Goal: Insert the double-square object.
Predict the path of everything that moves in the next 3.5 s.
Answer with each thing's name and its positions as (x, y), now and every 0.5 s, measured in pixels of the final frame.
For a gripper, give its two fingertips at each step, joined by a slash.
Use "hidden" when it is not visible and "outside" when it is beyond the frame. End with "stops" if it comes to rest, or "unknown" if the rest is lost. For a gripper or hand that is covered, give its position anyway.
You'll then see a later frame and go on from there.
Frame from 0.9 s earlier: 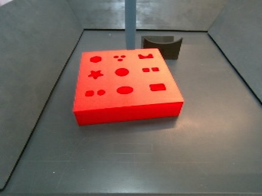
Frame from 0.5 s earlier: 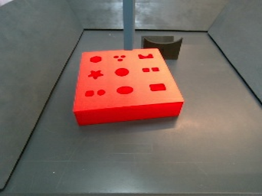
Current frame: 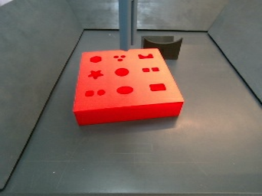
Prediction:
blue double-square peg: (128, 10) (140, 13) (150, 17) (152, 26) (155, 34) (159, 43) (157, 53) (155, 57)
robot gripper: outside outside outside outside (159, 21)/(157, 17) (163, 31)/(161, 27) (161, 43)/(159, 38) (157, 47)/(157, 42)

